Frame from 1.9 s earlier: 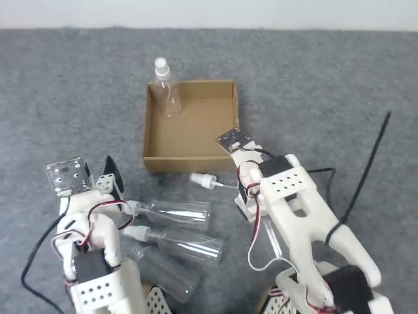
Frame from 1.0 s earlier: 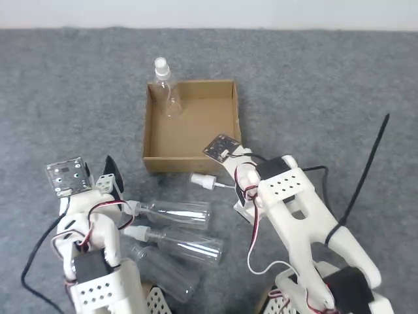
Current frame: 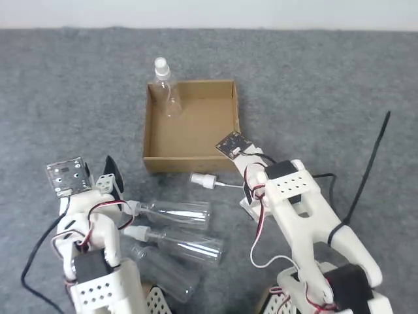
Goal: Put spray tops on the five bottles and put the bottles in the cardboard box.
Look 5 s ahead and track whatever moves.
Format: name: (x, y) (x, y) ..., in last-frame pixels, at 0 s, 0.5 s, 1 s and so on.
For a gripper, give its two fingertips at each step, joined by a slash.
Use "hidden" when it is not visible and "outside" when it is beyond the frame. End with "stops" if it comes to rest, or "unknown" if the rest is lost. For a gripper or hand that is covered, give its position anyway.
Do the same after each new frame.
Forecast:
clear plastic bottle: (276, 226) (278, 226) (280, 225) (284, 223) (286, 217) hidden (265, 179) (268, 177) (272, 176) stops
left gripper: (86, 162)/(108, 155) (86, 162)/(108, 155) (86, 162)/(108, 155) (86, 162)/(108, 155) (86, 162)/(108, 155) (86, 163)/(109, 155) (86, 168)/(111, 161) (82, 181)/(107, 178) (77, 195)/(102, 196) (82, 203)/(106, 210) (94, 209)/(116, 222)
right gripper: (259, 222)/(285, 209) (260, 223)/(287, 210) (262, 223)/(289, 210) (266, 221)/(294, 207) (267, 209)/(296, 194) (262, 191)/(291, 174) (250, 181)/(278, 165) (253, 179)/(282, 165) (256, 176)/(286, 164) stops

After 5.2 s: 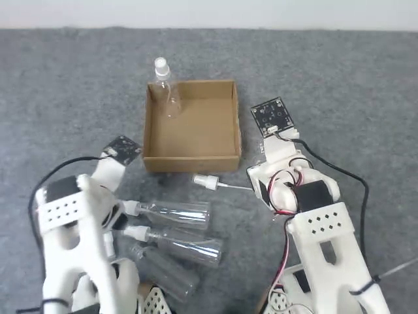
white spray top with tube: (140, 210) (140, 210) (140, 210) (140, 210) (140, 210) (140, 210) (140, 209) (141, 210) (141, 210) (134, 200) (124, 188)
left gripper: (98, 211)/(120, 226) (106, 214)/(129, 217) (103, 215)/(124, 202) (110, 216)/(129, 200) (116, 219)/(133, 202) (121, 217)/(134, 201) (115, 209)/(127, 194) (121, 212)/(131, 198) (126, 214)/(136, 201) (120, 202)/(129, 190) (111, 187)/(120, 175)

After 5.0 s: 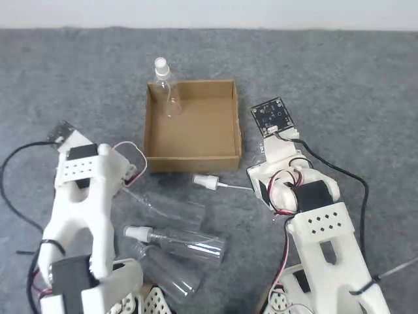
clear plastic bottle: (273, 175) (272, 176) (272, 176) (272, 176) (271, 176) (271, 176) (269, 169) (265, 156) (258, 144) (253, 138) (244, 142)
white spray top with tube: (124, 188) (114, 173) (104, 158) (92, 147) (78, 137) (64, 127) (62, 123) (66, 122) (74, 124) (73, 125) (79, 125)
clear plastic bottle: (172, 210) (177, 210) (182, 209) (186, 209) (189, 209) (193, 209) stops
left gripper: (111, 187)/(120, 175) (101, 170)/(112, 158) (91, 153)/(103, 141) (79, 138)/(91, 126) (64, 125)/(76, 114) (49, 111)/(60, 101) (46, 105)/(56, 96) (51, 105)/(58, 96) (59, 108)/(65, 98) (59, 110)/(64, 100) (65, 109)/(71, 100)
right gripper: (257, 175)/(287, 164) (256, 176)/(287, 164) (256, 176)/(286, 165) (255, 176)/(286, 165) (255, 176)/(286, 165) (255, 177)/(285, 165) (252, 170)/(283, 158) (248, 158)/(280, 146) (240, 146)/(272, 132) (235, 138)/(266, 125) (225, 142)/(252, 125)

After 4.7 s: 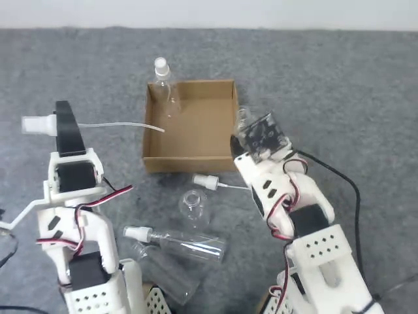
clear plastic bottle: (252, 136) (239, 146) (225, 156) (221, 159) stops
white spray top with tube: (71, 126) (84, 125) (97, 124) (103, 124) (108, 124) (112, 125) (141, 130) (168, 138) (186, 148) (191, 151) (188, 151)
left gripper: (56, 111)/(62, 101) (71, 109)/(78, 100) (86, 107)/(94, 98) (92, 106)/(101, 98) (97, 106)/(107, 99) (101, 106)/(112, 99) (131, 109)/(143, 104) (161, 117)/(175, 115) (181, 126)/(199, 125) (186, 129)/(209, 129) (184, 130)/(207, 128)
right gripper: (233, 135)/(263, 122) (219, 146)/(245, 127) (206, 157)/(226, 132) (201, 161)/(220, 135) (199, 163)/(216, 136) stops

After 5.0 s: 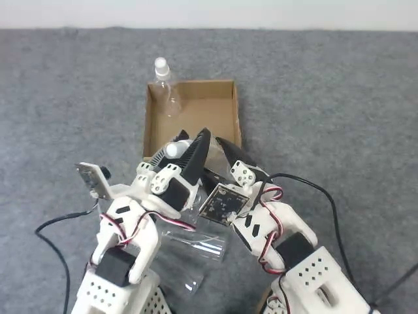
clear plastic bottle: (218, 161) (218, 162) (218, 163) (217, 164) (217, 165) (218, 168) (218, 171) (218, 169) (222, 161) (215, 156) (208, 151)
white spray top with tube: (188, 151) (180, 156) (179, 157) (183, 158) (188, 158) (192, 157) (199, 156) (201, 153) (211, 143) (206, 144) (201, 145)
left gripper: (184, 130)/(207, 128) (172, 124)/(193, 120) (174, 124)/(191, 121) (179, 126)/(196, 125) (184, 129)/(209, 130) (178, 127)/(208, 128) (165, 124)/(193, 120) (141, 120)/(169, 112) (135, 121)/(162, 112) stops
right gripper: (198, 164)/(216, 137) (198, 164)/(216, 137) (198, 166)/(217, 139) (199, 168)/(219, 142) (199, 170)/(219, 144) (198, 171)/(219, 146) (196, 172)/(217, 147) (197, 170)/(220, 146) (203, 163)/(230, 141) (197, 161)/(225, 137) (190, 160)/(221, 133)

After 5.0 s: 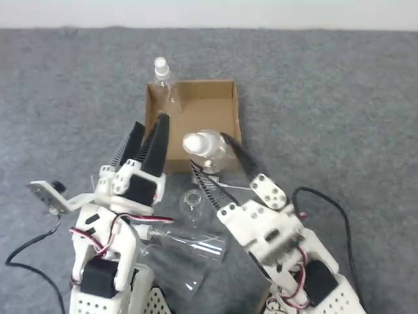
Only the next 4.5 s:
clear plastic bottle: (208, 151) (209, 154) (209, 155) (204, 160) (215, 152) (218, 151) (218, 151) (217, 149) (200, 143) (179, 129)
white spray top with tube: (201, 145) (203, 145) (212, 154) (212, 165) (223, 158) (227, 157) (227, 157) (227, 156) (209, 147) (182, 127)
left gripper: (138, 122)/(165, 113) (154, 126)/(182, 121) (170, 131)/(198, 129) (160, 130)/(188, 126) (140, 125)/(166, 116) (101, 124)/(122, 109) (63, 139)/(67, 137) (60, 144)/(63, 142) stops
right gripper: (190, 160)/(221, 133) (190, 162)/(219, 135) (190, 166)/(216, 138) (187, 170)/(212, 143) (199, 161)/(226, 137) (202, 160)/(229, 137) (202, 160)/(229, 137) (201, 159)/(230, 134) (183, 154)/(211, 126) (163, 140)/(188, 111)

